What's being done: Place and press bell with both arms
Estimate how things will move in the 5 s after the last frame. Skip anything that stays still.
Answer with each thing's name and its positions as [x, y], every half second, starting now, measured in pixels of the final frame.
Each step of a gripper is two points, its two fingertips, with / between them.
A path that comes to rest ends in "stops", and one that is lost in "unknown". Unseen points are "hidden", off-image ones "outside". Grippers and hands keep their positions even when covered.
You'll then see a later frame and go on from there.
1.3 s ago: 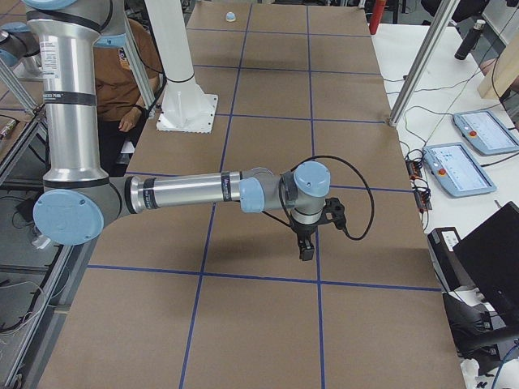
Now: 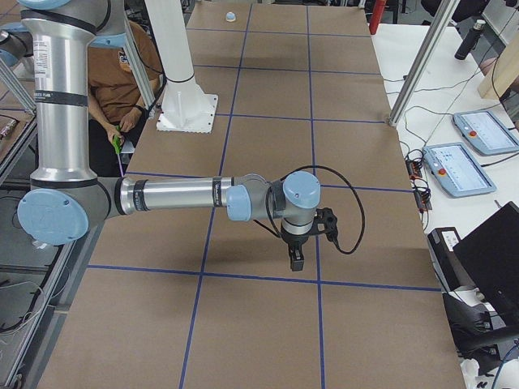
robot's left gripper: outside outside/[266, 3] [252, 6]/[250, 12] [242, 10]/[239, 16] [239, 13]/[235, 19] [237, 15]/[233, 20] [236, 16]/[233, 22] stops
robot's right gripper: [290, 239]/[294, 266] [290, 239]/[295, 266] [290, 231]/[295, 258] [287, 229]/[294, 256] [284, 229]/[291, 254] [283, 228]/[289, 253] [282, 228]/[289, 253] [282, 228]/[289, 253] stops

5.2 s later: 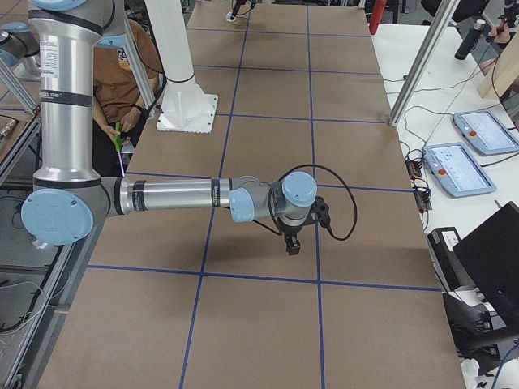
small blue and white bell: [230, 17] [230, 17] [230, 17] [235, 19] [242, 23] [254, 46] [266, 70] [278, 93] [278, 105] [278, 115] [280, 116]
robot's left gripper: [233, 17]/[230, 23] [232, 18]/[229, 24] [231, 19]/[229, 24] [232, 21]/[231, 25] [242, 26]/[241, 29] [260, 35]/[259, 38] [272, 62]/[271, 67] [279, 91]/[278, 98] [279, 110]/[278, 117] [280, 113]/[279, 121] [282, 112]/[281, 120]
robot's right gripper: [282, 224]/[289, 249] [282, 224]/[289, 249] [283, 222]/[290, 247] [283, 219]/[290, 244] [282, 217]/[289, 242] [282, 217]/[289, 242] [284, 216]/[292, 241] [289, 210]/[298, 235] [294, 203]/[304, 226] stops

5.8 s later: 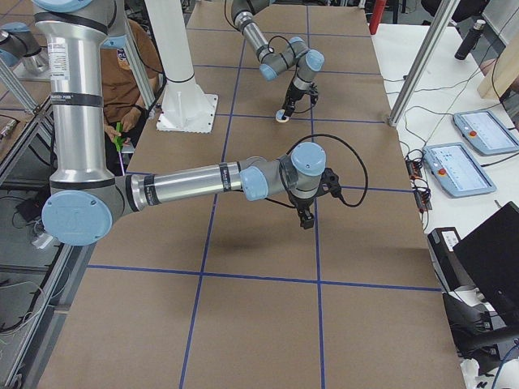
robot's left gripper: [283, 110]/[283, 120] [295, 99]/[296, 109] [296, 77]/[298, 84] [295, 54]/[295, 61] [291, 47]/[291, 53] [291, 45]/[290, 51] [291, 45]/[291, 51] [291, 45]/[291, 51] [291, 44]/[291, 50] [293, 35]/[291, 41] [293, 14]/[288, 20]
robot's right gripper: [294, 200]/[304, 223] [305, 179]/[312, 202] [309, 140]/[312, 159] [295, 111]/[294, 127] [289, 105]/[288, 112] [285, 110]/[285, 110] [283, 111]/[283, 111] [282, 112]/[282, 112] [285, 110]/[285, 110] [293, 137]/[293, 137] [302, 183]/[302, 183]

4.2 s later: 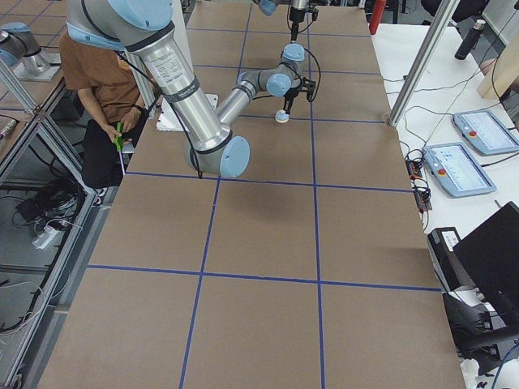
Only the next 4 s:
robot's left gripper: [292, 43]/[291, 49] [293, 28]/[290, 34] [293, 9]/[288, 15] [293, 4]/[288, 10] [293, 2]/[288, 9] [291, 3]/[287, 9] [289, 3]/[285, 9] outside/[285, 5] outside/[284, 5]
robot's right gripper: [288, 115]/[288, 115] [297, 153]/[297, 153] [301, 197]/[301, 198] [293, 219]/[294, 232] [290, 217]/[294, 243] [291, 222]/[297, 248] [295, 221]/[301, 247] [301, 220]/[306, 246] [301, 220]/[307, 246]

